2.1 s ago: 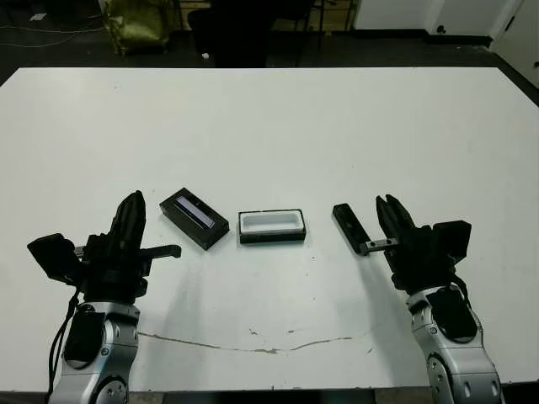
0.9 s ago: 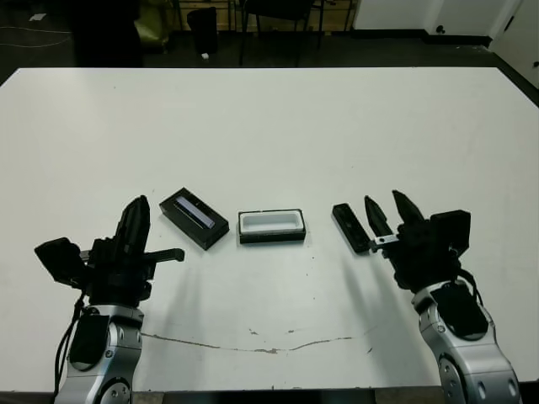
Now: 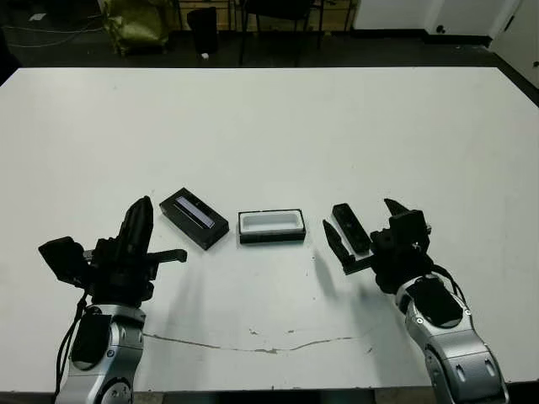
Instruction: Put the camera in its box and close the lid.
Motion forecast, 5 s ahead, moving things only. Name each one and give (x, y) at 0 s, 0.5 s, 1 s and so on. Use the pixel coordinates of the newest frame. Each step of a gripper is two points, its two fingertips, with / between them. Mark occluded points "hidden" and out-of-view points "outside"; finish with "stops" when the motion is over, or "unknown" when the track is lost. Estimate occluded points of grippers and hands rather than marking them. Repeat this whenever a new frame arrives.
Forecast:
black pocket camera: (352, 229) (352, 229) (352, 229) (352, 229) (352, 222) (361, 191) (328, 154) (293, 177) (276, 196) (272, 200) (271, 205)
left gripper: (144, 198)/(148, 196) (145, 198)/(149, 196) (146, 199)/(150, 197) (146, 199)/(150, 197) (145, 202)/(149, 200) (144, 205)/(149, 203) (144, 205)/(148, 204) (144, 206)/(148, 205) (146, 209)/(150, 207) stops
right gripper: (323, 220)/(384, 199) (321, 231)/(379, 212) (324, 232)/(376, 216) (334, 228)/(367, 218) (340, 221)/(362, 212) (349, 192)/(372, 181) (323, 162)/(335, 142) (288, 185)/(293, 162) (274, 204)/(273, 182) (271, 208)/(269, 186) (270, 212)/(268, 190)

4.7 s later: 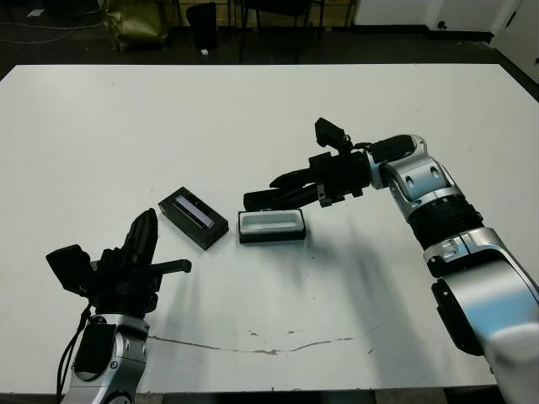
black pocket camera: (272, 199) (270, 208) (269, 218) (269, 219) stops
left gripper: (148, 210)/(153, 208) (148, 210)/(153, 209) (147, 212)/(152, 210) (148, 213)/(153, 211) (149, 214)/(155, 212) (150, 214)/(155, 212) (151, 214)/(156, 213) (151, 215)/(156, 213) (151, 215)/(156, 213) (148, 213)/(153, 211) (120, 161)/(126, 160)
right gripper: (271, 207)/(269, 185) (269, 215)/(267, 194) (268, 225)/(264, 204) (268, 227)/(265, 206) (269, 229)/(265, 208) (268, 238)/(261, 210) (266, 252)/(254, 212) (266, 262)/(248, 211) (264, 230)/(252, 170) (277, 170)/(304, 116) (322, 198)/(346, 175)

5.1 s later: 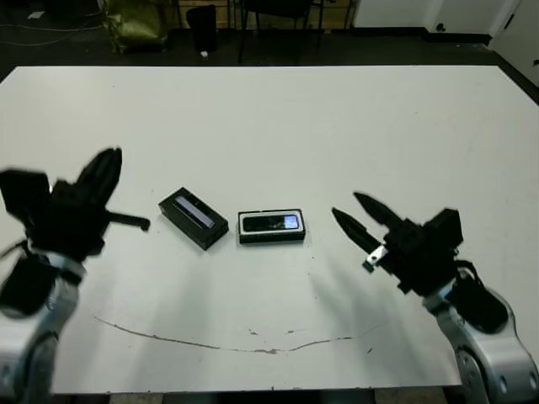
black box lid: (194, 218) (194, 218) (194, 218) (194, 218) (194, 218) (194, 218) (189, 221) (185, 226) (182, 232) (180, 238) (178, 241)
left gripper: (113, 148)/(120, 147) (156, 114)/(162, 119) (173, 129)/(175, 134) (189, 143)/(189, 149) (196, 161)/(194, 166) (192, 180)/(189, 184) (188, 192)/(184, 195) (183, 200)/(178, 204) (177, 209)/(173, 212) (172, 217)/(167, 220) (164, 221)/(160, 225)
right gripper: (332, 208)/(353, 192) (344, 215)/(351, 210) (343, 218)/(350, 213) (342, 221)/(350, 215) (341, 222)/(349, 216) stops

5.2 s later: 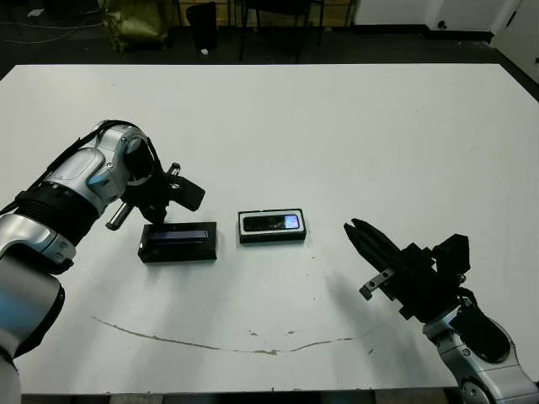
black box lid: (178, 242) (178, 244) (183, 253) (190, 261) stops
left gripper: (160, 222)/(156, 226) (152, 226)/(148, 229) (156, 240)/(152, 243) (163, 253)/(159, 257) (142, 197)/(141, 202) (115, 125)/(118, 131) (151, 171)/(157, 173) (170, 237)/(176, 238) (168, 234)/(199, 260) (166, 232)/(221, 282) (160, 238)/(213, 278)
right gripper: (344, 225)/(351, 220) (344, 225)/(352, 220) (344, 224)/(352, 219) (344, 222)/(352, 217) (344, 224)/(352, 219) (344, 226)/(352, 221) (343, 230)/(349, 225) (343, 235)/(349, 230) stops

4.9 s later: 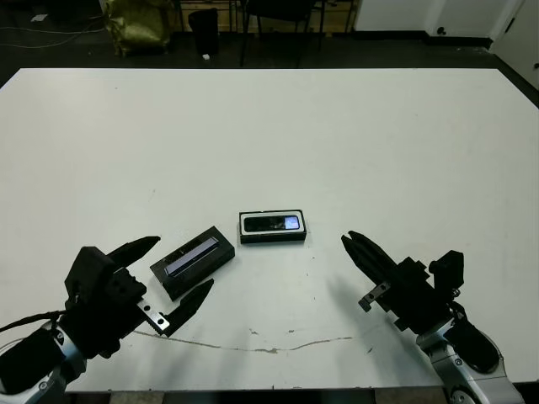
black box lid: (191, 263) (191, 263) (191, 263) (191, 263) (191, 263) (195, 263) (203, 263) (193, 224) (203, 204) (231, 202) (260, 200)
left gripper: (161, 237)/(214, 279) (155, 239)/(207, 275) (157, 238)/(207, 276) (160, 244)/(205, 284) (160, 248)/(205, 288) (167, 258)/(209, 296) (174, 259)/(203, 293) (159, 223)/(188, 254) (170, 199)/(194, 231) (202, 189)/(215, 224) (233, 179)/(237, 216)

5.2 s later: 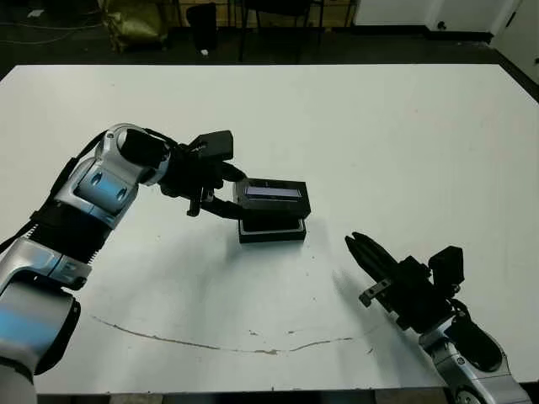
black box lid: (271, 199) (276, 197) (280, 195) (280, 189) (268, 178) (270, 189) (275, 201) (277, 206) (279, 211) (276, 216) (274, 221)
left gripper: (246, 175)/(245, 213) (250, 174)/(252, 212) (254, 173)/(258, 211) (253, 169)/(260, 206) (240, 159)/(250, 196) (242, 168)/(250, 205) (248, 179)/(251, 214) (251, 184)/(252, 218) (253, 188)/(253, 222) (249, 193)/(250, 228) (246, 198)/(246, 232)

